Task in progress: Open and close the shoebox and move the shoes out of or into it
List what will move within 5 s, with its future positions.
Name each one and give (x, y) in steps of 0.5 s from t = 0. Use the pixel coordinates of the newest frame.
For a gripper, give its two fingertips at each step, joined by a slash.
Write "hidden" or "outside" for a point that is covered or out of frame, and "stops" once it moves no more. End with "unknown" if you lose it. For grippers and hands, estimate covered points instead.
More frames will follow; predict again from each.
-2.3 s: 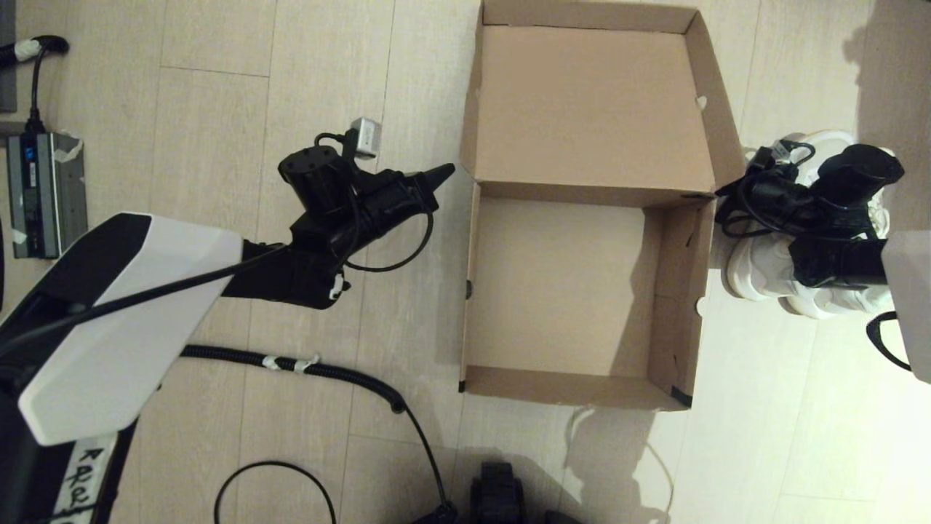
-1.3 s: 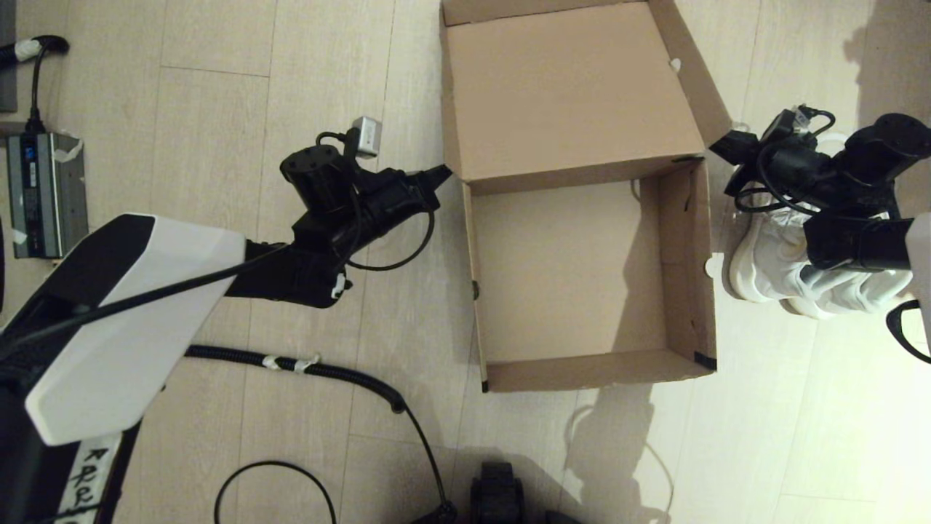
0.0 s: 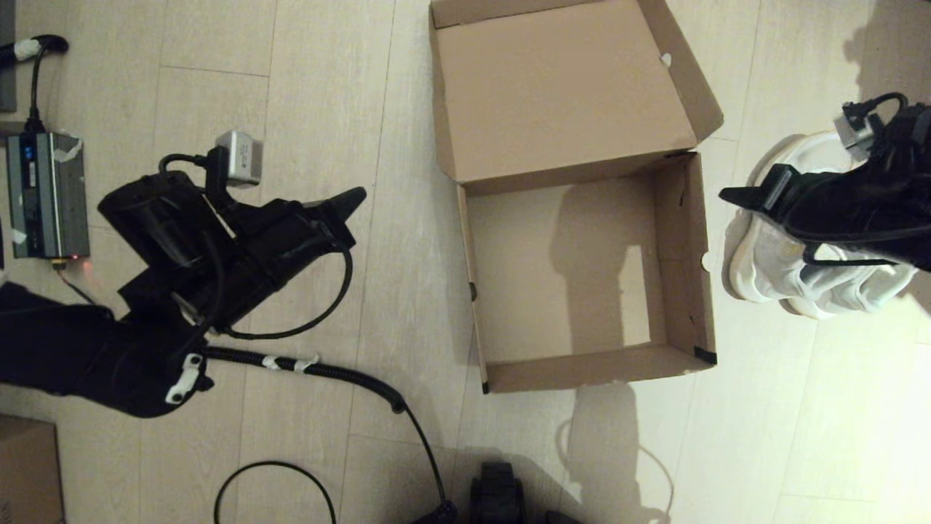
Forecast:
white sneaker: (788, 220) (788, 220) (789, 220) (791, 221) (792, 222) (804, 232) (805, 235) (810, 227) (830, 191) (840, 167) (819, 215)
white sneaker: (851, 240) (851, 240) (851, 240) (852, 240) (852, 240) (858, 239) (867, 247) (865, 243) (877, 220) (883, 207) (851, 245)
robot's left gripper: (357, 200)/(359, 200) (328, 235)/(330, 235) (323, 225)/(325, 225) (327, 222)/(329, 223) (325, 217)/(327, 217) (324, 219)/(326, 219) (301, 224)/(303, 224) (282, 229)/(284, 229) (281, 239)/(284, 240) (296, 256)/(298, 256) (356, 260)/(358, 261)
robot's right gripper: (726, 195)/(727, 196) (877, 225)/(880, 225) (887, 258)/(898, 260) (858, 260)/(912, 276) (818, 274)/(877, 292) (825, 287)/(859, 298) (822, 294)/(835, 298) (846, 268)/(859, 273) (901, 216)/(913, 222) (923, 201)/(930, 208) (908, 249)/(907, 254)

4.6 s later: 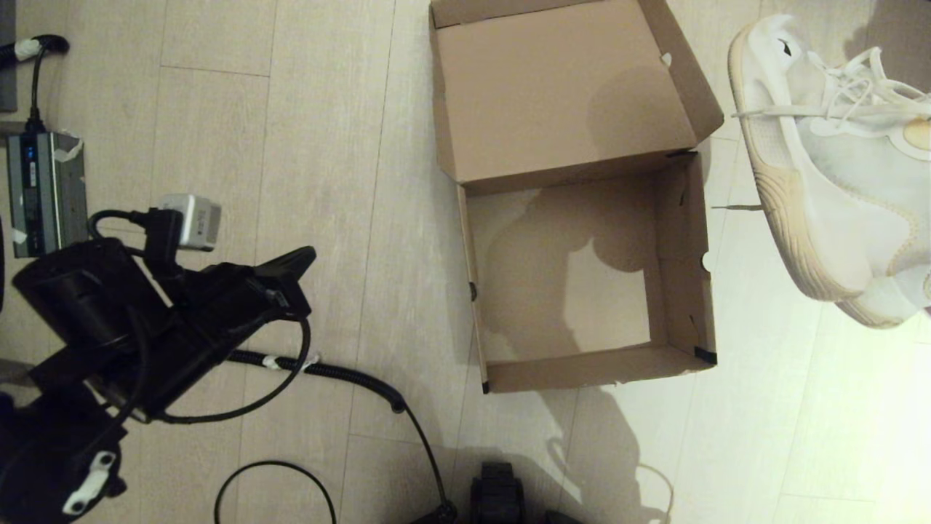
white sneaker: (835, 172) (811, 228) (732, 307) (644, 276) (609, 270) (577, 267) (550, 263) stops
white sneaker: (879, 214) (841, 254) (756, 300) (690, 274) (662, 266) (638, 259) (617, 253) stops
robot's left gripper: (304, 258)/(306, 258) (368, 266)/(370, 266) (378, 271)/(380, 271) (376, 269)/(378, 269) (372, 279)/(374, 280) (369, 289)/(371, 290) (367, 292)/(369, 292) (367, 295)/(369, 295) (366, 287)/(368, 288) (360, 289)/(362, 290) (358, 288)/(360, 289)
robot's right gripper: (925, 210)/(930, 217) (898, 261)/(896, 264) (794, 342)/(794, 337) (696, 305)/(702, 300) (646, 293)/(653, 288) (623, 309)/(646, 296) (612, 321)/(641, 302) (645, 319)/(667, 306) (662, 333)/(663, 332) (655, 319)/(656, 318) (656, 365)/(658, 364)

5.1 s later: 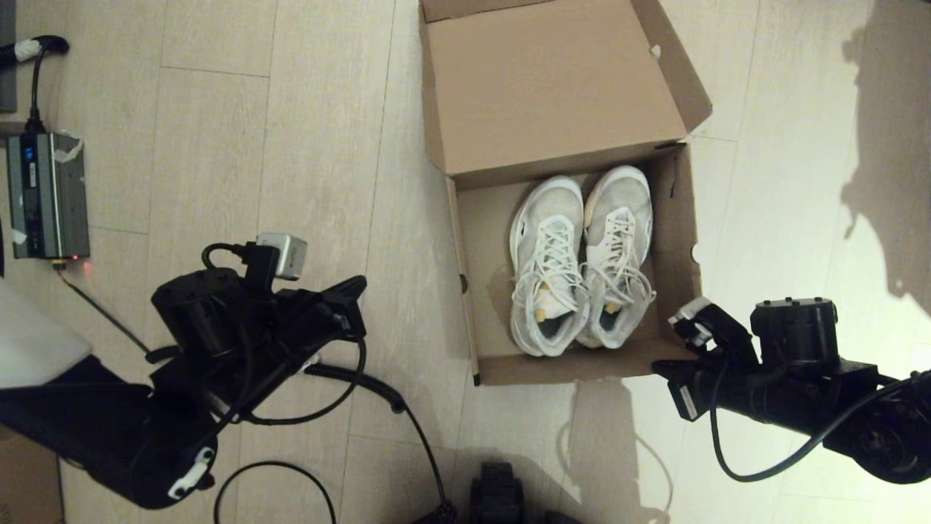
brown cardboard shoebox: (569, 179) (573, 183) (577, 187) (588, 199) (596, 211) stops
white sneaker: (550, 266) (550, 271) (550, 275) (552, 288) (554, 301) stops
white sneaker: (615, 258) (616, 264) (618, 271) (622, 288) (626, 304) stops
robot's left gripper: (357, 288)/(359, 288) (350, 288)/(352, 288) (347, 291)/(349, 291) (344, 290)/(346, 290) (341, 288)/(343, 289) (341, 293)/(343, 293) (364, 215)/(366, 216) (397, 163)/(399, 163) (436, 134)/(438, 134) (480, 156)/(481, 156) (480, 157)/(482, 157)
robot's right gripper: (655, 371)/(657, 370) (662, 424)/(664, 423) (656, 380)/(658, 379) (660, 421)/(662, 420) (646, 415)/(648, 413) (679, 413)/(681, 412) (699, 262)/(701, 261) (819, 191)/(822, 191) (802, 162)/(804, 163) (759, 172)/(761, 173) (742, 144)/(742, 145)

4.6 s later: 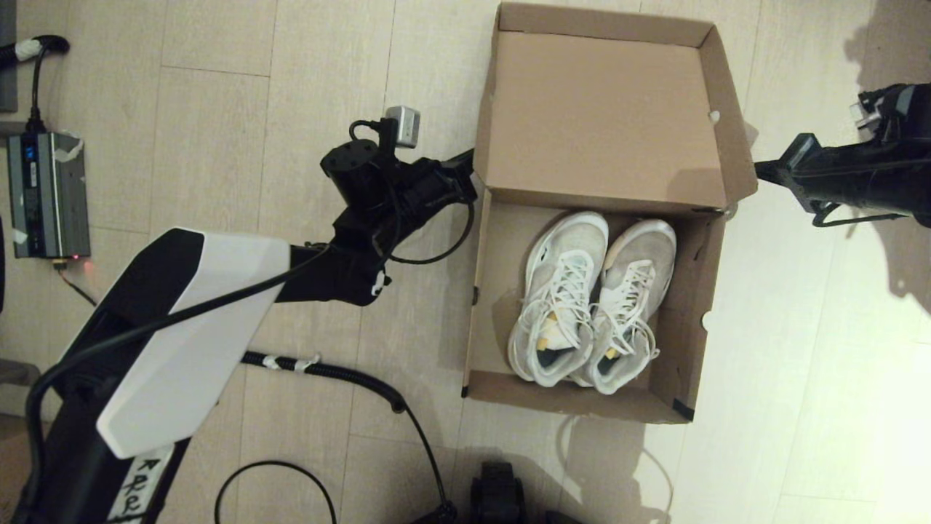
brown cardboard shoebox: (602, 210) (602, 210) (602, 210) (602, 208) (602, 200) (602, 193) (605, 190) (613, 185) (620, 176) (623, 166) (622, 163)
white sneaker: (557, 300) (557, 300) (557, 300) (557, 300) (557, 300) (556, 300) (556, 300) (555, 296) (556, 286) (556, 274) (552, 274)
white sneaker: (628, 306) (628, 306) (628, 306) (628, 306) (628, 305) (627, 304) (627, 304) (626, 302) (629, 291) (629, 278) (623, 277)
robot's left gripper: (480, 156)/(481, 156) (480, 157)/(482, 157) (480, 158)/(482, 158) (480, 155)/(481, 156) (480, 158)/(482, 158) (481, 162)/(483, 162) (482, 166)/(484, 167) (483, 169)/(484, 169) (484, 158)/(486, 158) (471, 135)/(472, 135) (454, 122)/(455, 122)
robot's right gripper: (752, 170)/(753, 172) (740, 141)/(740, 143) (723, 150)/(723, 152) (702, 144)/(701, 145) (706, 133)/(705, 135) (704, 131)/(702, 133) (699, 136)/(698, 139) (699, 130)/(698, 133) (713, 104)/(711, 107) (728, 82)/(725, 85) (725, 87)/(723, 90)

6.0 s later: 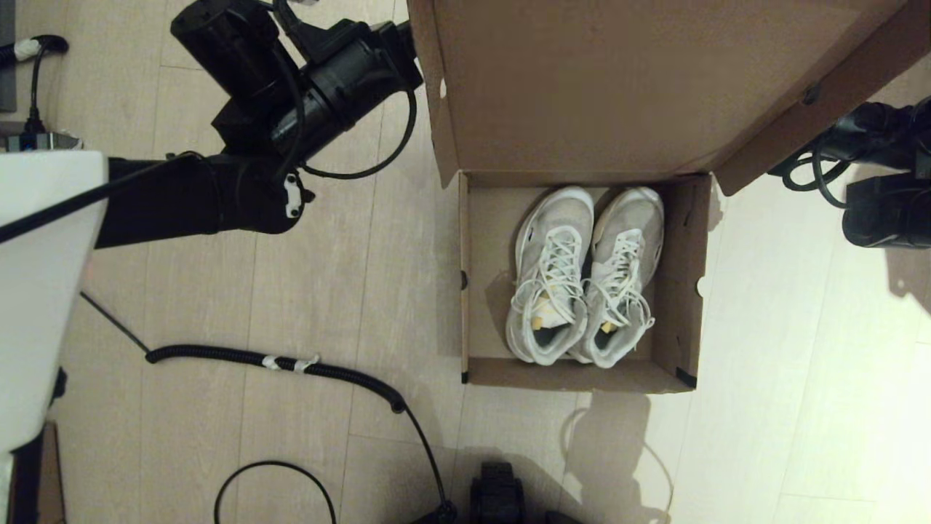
brown cardboard shoebox: (621, 162) (625, 163) (629, 227) (602, 277) (586, 285) stops
robot's left gripper: (444, 24)/(446, 24) outside outside (689, 8)/(692, 6) (777, 172)/(782, 171) (616, 215)/(620, 216) (381, 220)/(382, 221) (218, 255)/(220, 256) (65, 474)/(69, 475) outside outside
robot's right gripper: (727, 103)/(725, 106) (734, 119)/(732, 122) (747, 145)/(745, 148) (768, 154)/(766, 157) (838, 143)/(836, 146) (761, 234)/(759, 236) (726, 271)/(726, 272) (796, 292)/(799, 291) outside outside outside

